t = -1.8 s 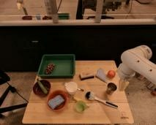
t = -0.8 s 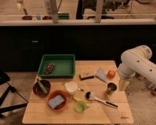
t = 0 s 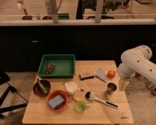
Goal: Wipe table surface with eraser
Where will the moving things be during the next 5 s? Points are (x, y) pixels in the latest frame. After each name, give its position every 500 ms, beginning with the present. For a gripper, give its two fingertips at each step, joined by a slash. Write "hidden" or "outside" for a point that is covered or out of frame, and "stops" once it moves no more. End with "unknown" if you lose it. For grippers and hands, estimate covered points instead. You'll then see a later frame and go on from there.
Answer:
robot's right gripper: (121, 90)/(116, 73) (121, 90)/(116, 73) (121, 90)/(116, 73) (121, 90)/(116, 73) (121, 90)/(116, 73) (120, 90)/(116, 73) (113, 90)/(110, 73) (109, 90)/(106, 73) (105, 89)/(103, 72) (99, 88)/(97, 71) (97, 87)/(96, 71)

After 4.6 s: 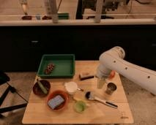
robot's right gripper: (99, 88)/(97, 71) (96, 87)/(95, 71) (94, 85)/(93, 70) (92, 84)/(92, 69) (91, 82)/(92, 68) (91, 81)/(91, 68) (91, 80)/(92, 67) (91, 79)/(91, 66) (90, 78)/(90, 65) (90, 78)/(89, 65) (90, 78)/(89, 66)

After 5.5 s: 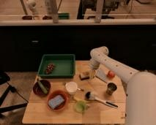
wooden eraser with black felt: (87, 76) (87, 76) (87, 76) (88, 76) (88, 76) (89, 76) (90, 76) (91, 76) (91, 75) (92, 75) (91, 73)
robot's right gripper: (90, 78)/(88, 67) (90, 79)/(87, 67) (90, 80)/(85, 68) (90, 80)/(85, 69) (89, 80)/(86, 70) (88, 78)/(86, 71) (89, 75)/(89, 74) (92, 74)/(92, 73) (92, 74)/(91, 73) (92, 74)/(91, 73) (91, 72)/(91, 71)

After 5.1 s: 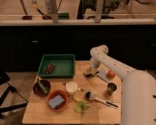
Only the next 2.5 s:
wooden eraser with black felt: (91, 72) (90, 75) (88, 78) (89, 78) (92, 74) (89, 72)
robot's right gripper: (91, 71)/(91, 70) (86, 71)/(86, 71) (85, 76)/(84, 75) (90, 77)/(89, 76) (92, 72)/(91, 72) (90, 71)/(89, 70)

